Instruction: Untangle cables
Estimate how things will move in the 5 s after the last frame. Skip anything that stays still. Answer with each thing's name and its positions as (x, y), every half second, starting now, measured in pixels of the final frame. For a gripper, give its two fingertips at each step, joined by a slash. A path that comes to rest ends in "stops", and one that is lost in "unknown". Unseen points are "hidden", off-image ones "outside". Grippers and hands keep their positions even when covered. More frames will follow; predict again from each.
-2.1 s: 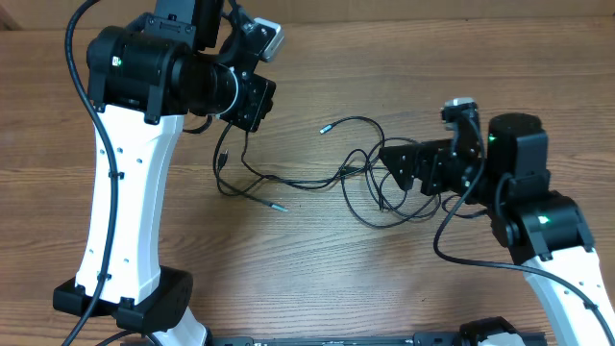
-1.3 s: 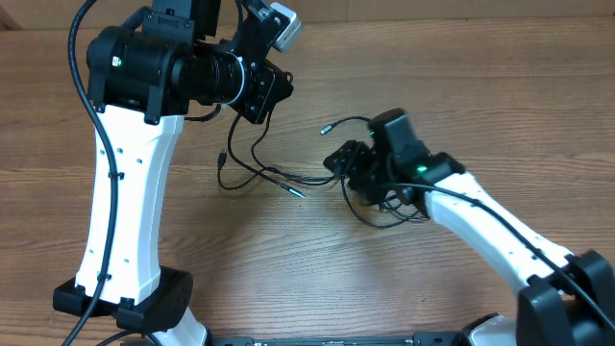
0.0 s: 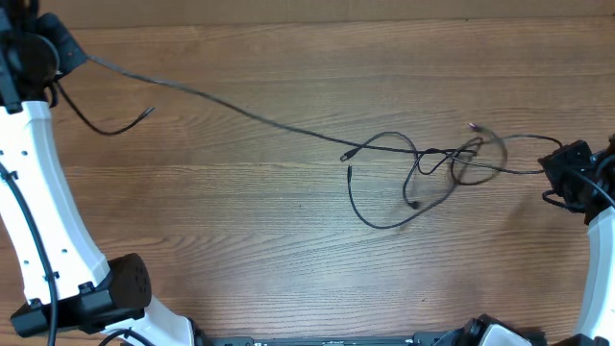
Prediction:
long black cable with silver plugs: (279, 125) (264, 139) (264, 149) (270, 167) (272, 180) (269, 183) (243, 168) (206, 159) (183, 144) (162, 123) (107, 113)
black cable with shiny USB plug: (423, 178) (408, 178) (389, 175) (389, 175) (389, 175) (389, 175) (379, 171) (379, 164) stops
wavy black cable with black plugs: (480, 163) (447, 167) (396, 167) (396, 167) (396, 167) (396, 167) (383, 156) (386, 162) (396, 175) stops
robot's left gripper: (49, 56)/(50, 56) (66, 48)/(66, 47) (139, 55)/(139, 54) (185, 104)/(234, 84) (298, 138)/(322, 126) (315, 167)/(324, 159) (294, 168)/(294, 168) (214, 71)/(214, 71) (174, 73)/(174, 73) outside (55, 59)/(55, 59)
robot's right gripper: (552, 164)/(552, 164) (503, 169)/(503, 169) (434, 152)/(435, 153) (429, 155)/(429, 155) (429, 156)/(429, 156) (429, 160)/(429, 160) (418, 161)/(418, 161) (426, 166)/(426, 166) (461, 161)/(471, 172) (440, 171)/(466, 197) (420, 167)/(448, 193)

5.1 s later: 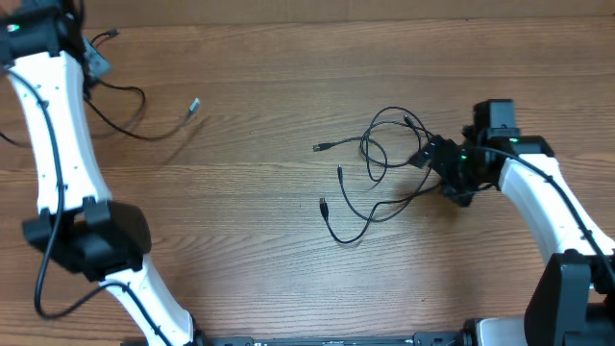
long black cable with silver plugs: (96, 111) (101, 149) (85, 159) stops
black cable with shiny USB plug: (382, 161) (382, 161) (382, 161) (382, 161) (382, 161) (382, 161) (382, 161) (382, 161) (382, 161) (381, 156) (354, 111)
robot's left gripper: (77, 88)/(77, 88) (95, 129)/(133, 95) (166, 93)/(216, 68) (209, 98)/(262, 82) (219, 99)/(273, 85) (232, 107)/(286, 95) (249, 111)/(302, 102) (303, 143)/(352, 139) (356, 148)/(396, 158) (364, 150)/(364, 150) (346, 82)/(346, 83)
robot's right gripper: (411, 161)/(439, 187) (391, 152)/(422, 180) (421, 135)/(446, 157) (413, 177)/(442, 189) (417, 191)/(446, 210) (420, 197)/(453, 216) (421, 199)/(455, 219) (433, 198)/(472, 217) (442, 189)/(479, 215) (445, 170)/(477, 200) (415, 154)/(443, 187)

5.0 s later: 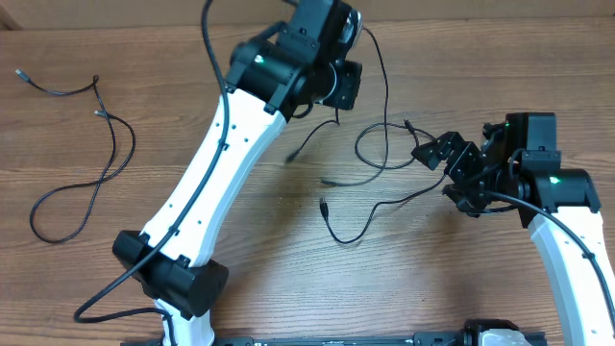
black cable with shiny USB plug: (354, 111) (330, 80) (301, 61) (250, 61) (197, 70) (228, 82) (246, 85) stops
robot's left gripper: (346, 82)/(346, 83) (333, 48)/(333, 48) (308, 26)/(308, 26) (164, 10)/(165, 10) (211, 18)/(211, 18) (187, 51)/(229, 41) (177, 46)/(227, 26) (255, 70)/(307, 65) (328, 106)/(380, 117) (382, 173)/(413, 208) (396, 152)/(404, 196)
robot's right gripper: (415, 154)/(443, 187) (411, 155)/(441, 188) (391, 153)/(427, 174) (380, 168)/(419, 185) (381, 171)/(420, 188) (381, 172)/(421, 189) (381, 165)/(418, 186) (397, 164)/(435, 184) (434, 185)/(474, 213) (458, 202)/(495, 241) (459, 210)/(497, 249)

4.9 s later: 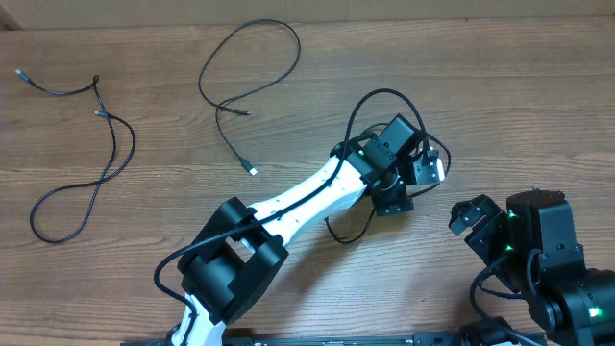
wavy black cable with black plugs: (392, 177) (389, 179) (389, 179) (387, 175) (385, 171) (382, 167) (382, 167) (380, 166) (357, 160) (261, 135) (236, 141)
robot's left gripper: (396, 156)/(404, 200) (387, 163)/(396, 204) (403, 141)/(416, 182) (397, 157)/(409, 198) (395, 163)/(402, 204) (388, 139)/(404, 177) (373, 154)/(395, 186) (386, 176)/(393, 186) (359, 185)/(360, 185) (231, 107)/(231, 107) (224, 109)/(224, 110)

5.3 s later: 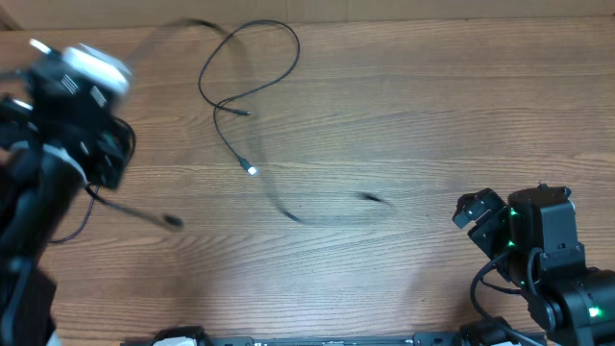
long black cable with silver plugs: (85, 159) (85, 159) (85, 159) (85, 159) (85, 159) (85, 159) (85, 159) (85, 159) (82, 157) (76, 152) (65, 139)
wavy black cable with black plugs: (221, 144) (194, 151) (167, 157) (152, 188) (165, 200) (175, 199) (177, 195) stops
robot's left gripper: (114, 75)/(114, 75) (105, 103)/(106, 103) (118, 102)/(119, 102) (94, 149)/(95, 149) (154, 175)/(155, 175) (166, 207)/(184, 199) (122, 156)/(170, 131) (119, 203)/(120, 203) (109, 200)/(110, 199) (86, 175)/(86, 174) (77, 138)/(77, 138)
robot's right gripper: (465, 202)/(503, 241) (465, 202)/(503, 241) (465, 202)/(503, 241) (465, 201)/(503, 240) (466, 200)/(504, 239) (466, 198)/(504, 238) (457, 196)/(496, 235) (456, 200)/(498, 237) (459, 219)/(502, 253) (459, 219)/(502, 254) (455, 223)/(498, 257)

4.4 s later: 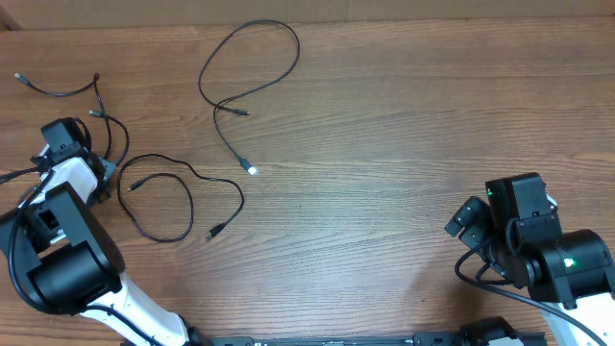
long black cable with silver plugs: (79, 156) (65, 139) (65, 139) (61, 127) (58, 117) stops
wavy black cable with black plugs: (176, 193) (176, 193) (176, 193) (176, 193) (176, 193) (176, 193) (176, 193) (165, 199) (152, 205) (143, 208) (141, 209)
robot's left gripper: (89, 184)/(89, 184) (80, 141)/(80, 141) (94, 173)/(95, 172) (59, 162)/(59, 162) (95, 124)/(97, 121) (184, 97)/(185, 97) (253, 168)/(253, 168) (186, 205)/(186, 205) (174, 154)/(220, 139) (147, 182)/(203, 174) (140, 242)/(199, 232)
robot's right gripper: (459, 219)/(502, 254) (455, 222)/(498, 256) (453, 223)/(497, 258) (453, 222)/(496, 257) (449, 218)/(493, 253) (449, 212)/(492, 248) (452, 205)/(494, 240) (451, 199)/(493, 235) (453, 195)/(495, 230) (469, 181)/(510, 216) (475, 149)/(513, 183)

